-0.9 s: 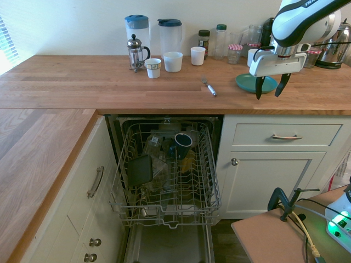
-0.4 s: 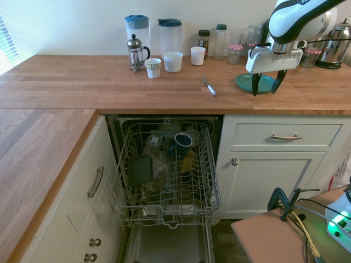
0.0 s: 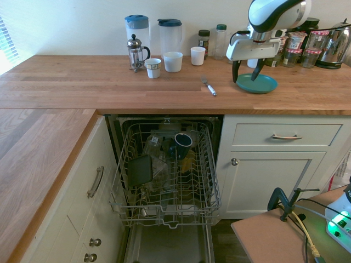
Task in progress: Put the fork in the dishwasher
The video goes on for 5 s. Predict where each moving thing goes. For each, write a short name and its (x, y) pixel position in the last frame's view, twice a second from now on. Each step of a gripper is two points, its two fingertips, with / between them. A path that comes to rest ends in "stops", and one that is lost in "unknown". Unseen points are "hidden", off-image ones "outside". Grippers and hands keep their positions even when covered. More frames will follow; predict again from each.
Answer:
white-handled fork: (209, 87) (209, 87) (209, 87) (209, 87) (209, 87) (209, 87) (207, 87) (207, 86) (206, 84) (201, 86) (196, 98)
robot gripper: (235, 83)/(252, 81) (208, 80)/(225, 78) (198, 84)/(215, 82) (198, 87)/(215, 85) (199, 88)/(215, 86) (201, 88)/(212, 87) (204, 88)/(208, 87) (205, 87)/(208, 87) (205, 85)/(208, 85) (199, 87)/(203, 87) (194, 99)/(198, 100)

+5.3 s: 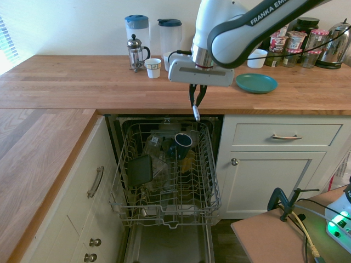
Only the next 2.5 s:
white-handled fork: (195, 106) (194, 142) (192, 164) (187, 174) (185, 183) (182, 192)
robot gripper: (192, 107)/(196, 108) (191, 142)/(196, 142) (189, 162)/(194, 162) (185, 172)/(190, 172) (183, 173)/(192, 173) (180, 174)/(194, 174)

